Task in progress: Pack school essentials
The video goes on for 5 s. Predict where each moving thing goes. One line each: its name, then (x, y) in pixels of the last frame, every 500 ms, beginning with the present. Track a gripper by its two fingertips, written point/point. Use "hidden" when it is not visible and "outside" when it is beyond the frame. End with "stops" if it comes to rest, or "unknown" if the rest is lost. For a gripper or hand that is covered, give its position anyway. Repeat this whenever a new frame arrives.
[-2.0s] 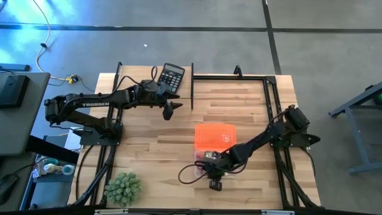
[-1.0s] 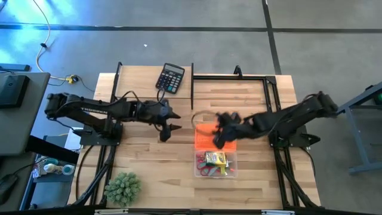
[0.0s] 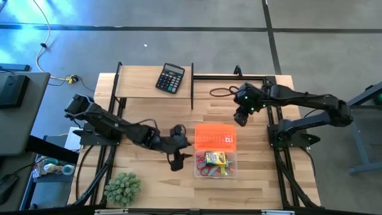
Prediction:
robot's left gripper: (192, 146)/(192, 155) (191, 166)/(190, 175) (196, 171)/(193, 180) (197, 171)/(193, 179) (198, 171)/(194, 180) (197, 176)/(193, 184) (197, 176)/(193, 184) (197, 177)/(192, 185) (196, 176)/(192, 184) (198, 174)/(195, 180) (199, 174)/(197, 179)
robot's right gripper: (234, 115)/(236, 111) (229, 119)/(231, 116) (227, 115)/(229, 112) (229, 116)/(232, 113) (232, 120)/(235, 116) (231, 123)/(234, 119) (230, 122)/(233, 119) (229, 126)/(231, 123) stops

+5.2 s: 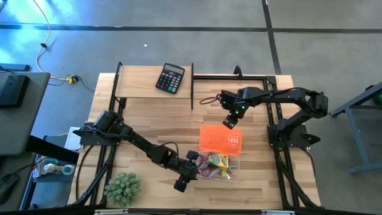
clear pencil box with orange lid: (220, 153) (220, 153) (219, 153) (218, 154) (217, 155) (217, 156) (217, 155) (217, 154) (216, 145) stops
robot's left gripper: (199, 174)/(197, 178) (199, 174)/(197, 178) (200, 172)/(198, 177) (200, 172)/(198, 177) (200, 172)/(199, 176) (199, 171)/(198, 175) (200, 169)/(199, 173) (200, 167)/(200, 171) (202, 159)/(202, 164) stops
robot's right gripper: (230, 123)/(233, 119) (230, 126)/(232, 122) (230, 130)/(232, 126) (226, 128)/(229, 125) (226, 130)/(228, 126) (226, 134)/(228, 130) (224, 134)/(226, 130) (225, 138)/(227, 133) stops

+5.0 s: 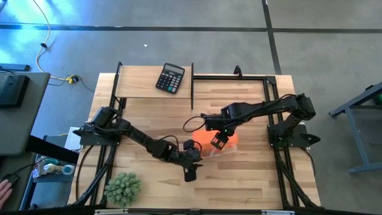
clear pencil box with orange lid: (215, 143) (215, 143) (215, 144) (215, 144) (212, 143) (208, 142) (208, 140) stops
robot's left gripper: (203, 161)/(203, 165) (200, 165)/(200, 169) (191, 155)/(192, 159) (182, 152)/(183, 156) (176, 152)/(176, 156) (174, 151)/(175, 156) (178, 151)/(179, 155) (192, 151)/(193, 156) (195, 154)/(196, 158) (195, 150)/(195, 154) (194, 146)/(194, 149)
robot's right gripper: (222, 139)/(225, 135) (223, 137)/(226, 133) (215, 141)/(219, 137) (214, 145)/(218, 141) (211, 146)/(214, 142) (206, 142)/(210, 139) (209, 135)/(214, 131) (215, 119)/(219, 116) (216, 113)/(220, 110) (217, 119)/(221, 116) (218, 123)/(222, 120)

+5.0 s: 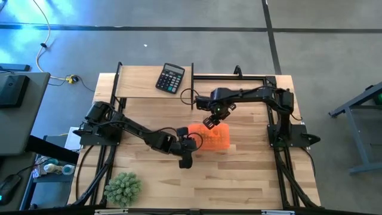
robot's left gripper: (194, 146)/(194, 149) (193, 145)/(193, 148) (193, 147)/(194, 149) (193, 150)/(193, 152) (187, 141)/(187, 144) (179, 145)/(179, 148) (160, 132)/(159, 134) (148, 126)/(147, 129) (148, 130)/(147, 132) stops
robot's right gripper: (218, 123)/(222, 120) (219, 124)/(223, 121) (221, 123)/(224, 119) (223, 116)/(227, 112) (227, 113)/(230, 109) (227, 120)/(231, 116) (230, 128)/(234, 125) (236, 123)/(239, 120) (239, 121)/(241, 118) (248, 116)/(249, 112) (254, 114)/(255, 110)

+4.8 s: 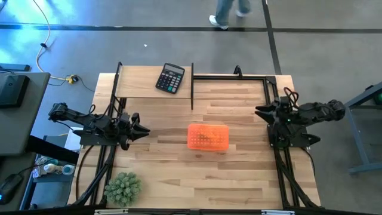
robot's right gripper: (254, 112)/(255, 108) (250, 119)/(251, 114) (245, 129)/(244, 124) (243, 137)/(242, 132) stops

